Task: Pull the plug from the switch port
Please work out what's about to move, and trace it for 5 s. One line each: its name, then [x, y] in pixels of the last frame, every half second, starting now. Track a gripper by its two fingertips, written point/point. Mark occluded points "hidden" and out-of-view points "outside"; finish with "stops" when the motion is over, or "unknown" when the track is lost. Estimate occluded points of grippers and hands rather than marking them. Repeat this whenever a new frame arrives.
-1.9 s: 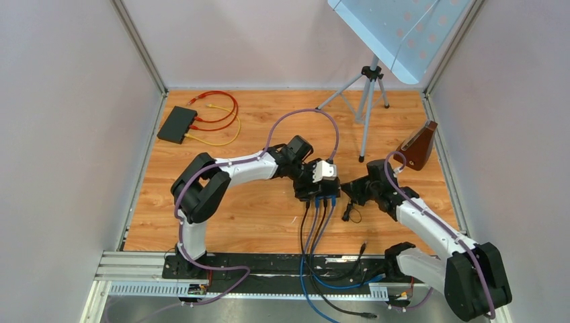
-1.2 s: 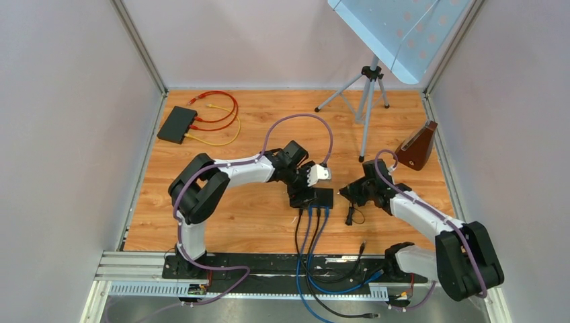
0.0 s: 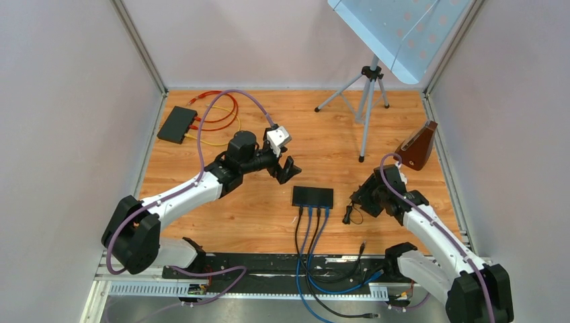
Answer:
black power adapter with thin cord: [355, 205] [355, 205] [355, 205] [355, 205] [355, 205] [355, 205] [355, 205] [365, 204] [370, 205] [370, 206] hidden
robot's left gripper: [288, 150]/[301, 169] [287, 151]/[300, 170] [284, 152]/[299, 171] [284, 152]/[298, 170] [284, 153]/[298, 171] [271, 148]/[290, 163] [245, 141]/[270, 147] [248, 145]/[272, 152] [255, 149]/[278, 158] stops
robot's right gripper: [352, 198]/[361, 206] [358, 190]/[364, 195] [359, 192]/[363, 195] [356, 191]/[357, 192] [349, 191]/[351, 192] [341, 190]/[345, 192] [338, 213]/[341, 214] [355, 195]/[358, 197] [353, 186]/[359, 190] [351, 219]/[355, 224] [367, 203]/[373, 208]

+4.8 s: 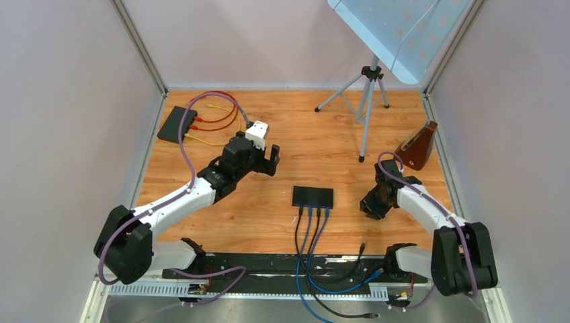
robot's left gripper: [256, 149]/[279, 158] [258, 150]/[280, 161] [294, 164]/[303, 185] [307, 185]/[309, 208] [306, 185]/[307, 207] [306, 189]/[308, 206] [303, 187]/[306, 203] stops
robot's right gripper: [362, 210]/[368, 216] [351, 187]/[363, 196] [324, 206]/[335, 216] [322, 210]/[331, 222] [323, 210]/[331, 221] [326, 206]/[330, 213] [323, 201]/[327, 207] [327, 198]/[330, 204] [328, 201]/[332, 207] [325, 200]/[328, 205] [325, 200]/[326, 203]

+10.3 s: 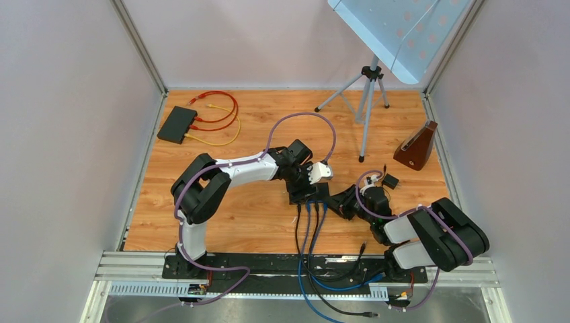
robot's left gripper: [302, 188]/[305, 204] [302, 188]/[305, 204] [302, 188]/[305, 204] [302, 189]/[305, 205] [300, 188]/[303, 204] [298, 190]/[302, 205] [298, 191]/[302, 206] [298, 190]/[303, 205] [297, 189]/[302, 204] [289, 184]/[298, 203] [279, 171]/[291, 189]
robot's right gripper: [323, 199]/[325, 202] [322, 200]/[324, 203] [321, 199]/[323, 203] [322, 202]/[323, 204] [320, 202]/[321, 203] [320, 206]/[321, 206] [320, 211]/[321, 212] [328, 202]/[329, 203] [339, 192]/[348, 201] [325, 210]/[334, 216] [325, 210]/[329, 212]

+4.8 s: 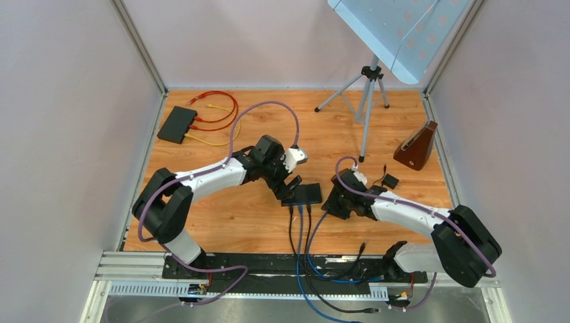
short blue ethernet cable: [327, 262] [333, 245] [331, 223] [327, 199] [346, 165] [354, 190] stops
robot's left gripper: [281, 176]/[292, 195] [273, 161]/[289, 178] [266, 150]/[285, 165] [264, 149]/[283, 163] [264, 150]/[283, 164] [265, 152]/[284, 167] [266, 156]/[284, 171] [270, 163]/[286, 178] [274, 164]/[288, 181] [283, 178]/[290, 199] [283, 184]/[287, 206]
robot's right gripper: [323, 209]/[330, 213] [331, 203]/[332, 204] [331, 161]/[332, 161] [328, 162]/[329, 162] [347, 137]/[349, 137] [347, 148]/[348, 148] [333, 153]/[334, 153] [331, 146]/[339, 147] [325, 169]/[338, 172] [320, 189]/[331, 195] [315, 191]/[325, 198]

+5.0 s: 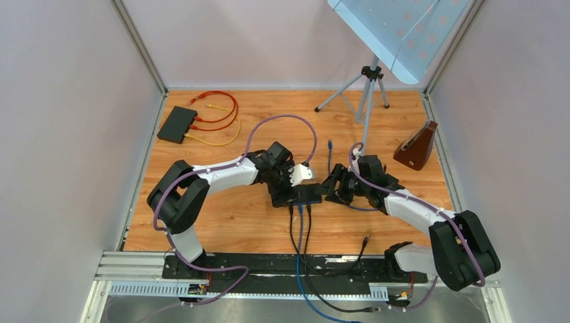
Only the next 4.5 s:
robot's right gripper: [315, 191]/[324, 198] [314, 198]/[320, 204] [311, 204]/[315, 209] [310, 201]/[312, 205] stops

